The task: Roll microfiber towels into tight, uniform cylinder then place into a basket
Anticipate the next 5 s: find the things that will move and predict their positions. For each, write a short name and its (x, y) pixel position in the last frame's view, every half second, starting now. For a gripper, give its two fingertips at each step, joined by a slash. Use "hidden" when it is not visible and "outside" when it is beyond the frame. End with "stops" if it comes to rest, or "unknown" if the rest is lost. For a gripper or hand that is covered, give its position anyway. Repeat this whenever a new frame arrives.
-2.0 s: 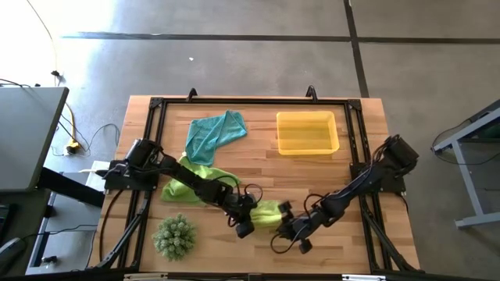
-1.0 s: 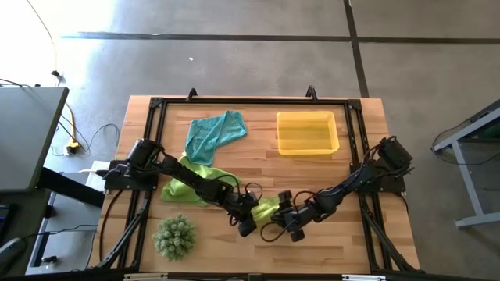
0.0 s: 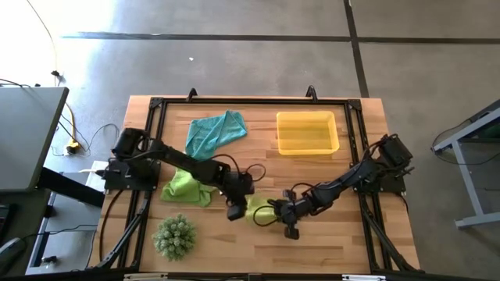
yellow-green microfiber towel: (263, 209) (264, 212) (264, 215) (264, 217) (265, 218) (265, 219) (265, 216) (265, 214) (265, 218) stops
robot's left gripper: (246, 207)/(246, 211) (253, 228)/(251, 235) (254, 218)/(252, 227) (248, 221)/(248, 226) (247, 227)/(247, 228) (249, 224)/(249, 225) (252, 222)/(253, 227) (248, 215)/(248, 220) (248, 217)/(248, 223) (251, 217)/(250, 224) (251, 221)/(250, 228)
robot's right gripper: (280, 221)/(280, 221) (278, 227)/(278, 227) (276, 225)/(276, 225) (275, 225)/(275, 222) (278, 230)/(275, 223) (277, 227)/(274, 220) (275, 218)/(274, 211) (276, 212)/(276, 211) (279, 219)/(279, 219) stops

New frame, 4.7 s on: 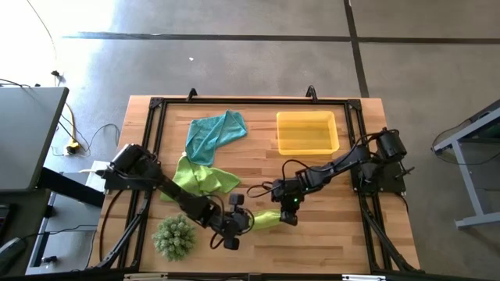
robot's right gripper: (281, 220)/(281, 220) (281, 220)/(281, 220) (281, 219)/(281, 219) (280, 219)/(280, 219) (280, 219)/(280, 219) (281, 219)/(280, 213) (282, 221)/(279, 212) (278, 224)/(275, 215) (283, 231)/(279, 223) (280, 224)/(277, 214) (280, 220)/(278, 212)

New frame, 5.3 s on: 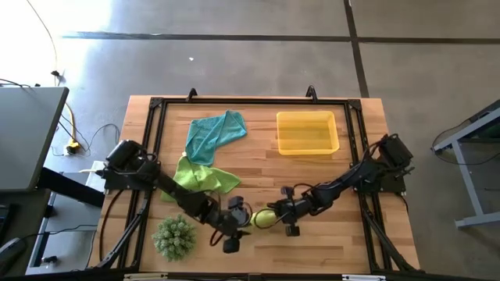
yellow-green microfiber towel: (262, 219) (264, 219) (264, 219) (265, 221) (265, 222) (264, 217) (287, 168) (306, 130) (305, 135) stops
robot's left gripper: (252, 226)/(251, 234) (257, 217)/(257, 225) (256, 218)/(256, 224) (256, 219)/(256, 225) (255, 219)/(255, 225) (247, 221)/(248, 227) (244, 222)/(245, 229) (246, 219)/(246, 225) stops
robot's right gripper: (279, 218)/(279, 214) (277, 220)/(277, 218) (276, 221)/(275, 217) (266, 225)/(263, 216) (265, 223)/(263, 215) (266, 215)/(266, 213) (290, 164)/(290, 163) (306, 129)/(306, 129) (304, 135)/(304, 134) (304, 137)/(304, 135) (306, 142)/(309, 132)

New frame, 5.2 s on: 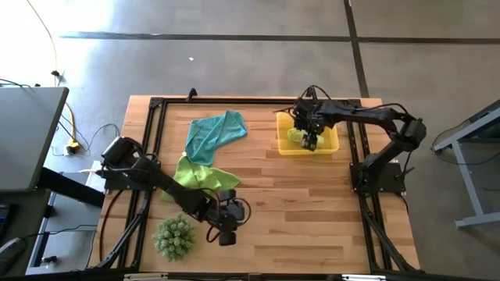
green microfiber towel: (197, 182) (197, 182) (197, 182) (197, 182) (202, 185) (220, 199) (221, 198) stops
teal microfiber towel: (212, 136) (212, 136) (212, 136) (212, 136) (215, 135) (223, 138) stops
robot's left gripper: (243, 217)/(243, 223) (226, 198)/(226, 204) (212, 177)/(213, 183) (210, 169)/(213, 174) (223, 182)/(225, 186) (242, 198)/(243, 203) (244, 217)/(244, 222) (230, 230)/(229, 235) (231, 228)/(231, 234) (231, 235)/(230, 240) (232, 239)/(231, 245)
robot's right gripper: (306, 138)/(310, 129) (286, 142)/(290, 134) (270, 166)/(272, 157) (263, 171)/(264, 161) (254, 173)/(255, 164) (260, 183)/(260, 173) (264, 198)/(263, 188) (265, 213)/(261, 204) (262, 216)/(257, 207) (259, 210)/(258, 205) (260, 209)/(260, 209)

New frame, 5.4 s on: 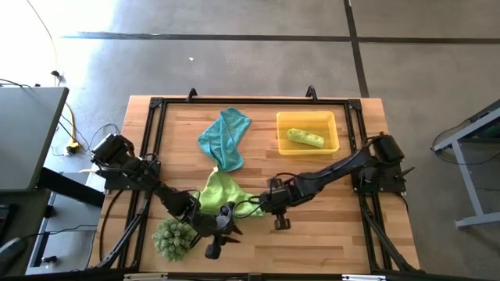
green microfiber towel: (224, 196) (248, 213) (260, 222) (262, 216) (264, 210) (267, 196) (265, 184) (264, 183) (263, 182) (266, 172) (270, 160)
robot's left gripper: (243, 235)/(241, 241) (263, 213)/(262, 220) (270, 216)/(268, 223) (260, 238)/(256, 244) (259, 225)/(257, 232) (263, 219)/(263, 226) (265, 197)/(268, 208) (257, 182)/(263, 191) (262, 180)/(267, 189) (266, 175)/(271, 184) (274, 184)/(278, 193)
robot's right gripper: (268, 209)/(268, 209) (275, 212)/(275, 212) (274, 213)/(274, 213) (273, 192)/(273, 192) (271, 187)/(271, 187) (271, 172)/(271, 172) (264, 163)/(264, 163) (262, 160)/(262, 160) (262, 160)/(262, 160) (271, 142)/(271, 142) (283, 130)/(283, 130)

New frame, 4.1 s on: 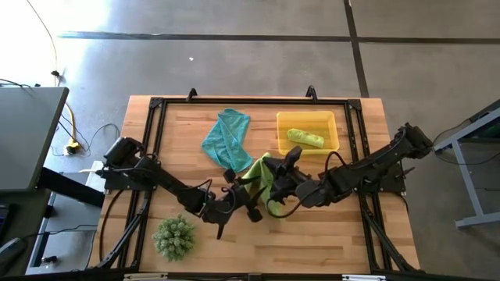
green microfiber towel: (262, 182) (267, 169) (271, 157) (269, 158) (267, 162) (266, 163) (266, 166) (266, 169) stops
robot's left gripper: (262, 177)/(267, 186) (265, 173)/(271, 181) (275, 187)/(279, 196) (284, 192)/(288, 200) (273, 192)/(277, 199) (268, 184)/(274, 191) (261, 177)/(268, 182) (258, 172)/(265, 177) (262, 171)/(269, 176) (265, 173)/(269, 176) (272, 187)/(276, 193)
robot's right gripper: (264, 157)/(264, 157) (276, 136)/(276, 136) (282, 127)/(282, 127) (276, 130)/(276, 130) (276, 130)/(276, 130) (272, 137)/(272, 137) (271, 141)/(271, 141) (278, 148)/(278, 148) (283, 160)/(283, 160) (288, 167)/(288, 167) (301, 167)/(301, 167)

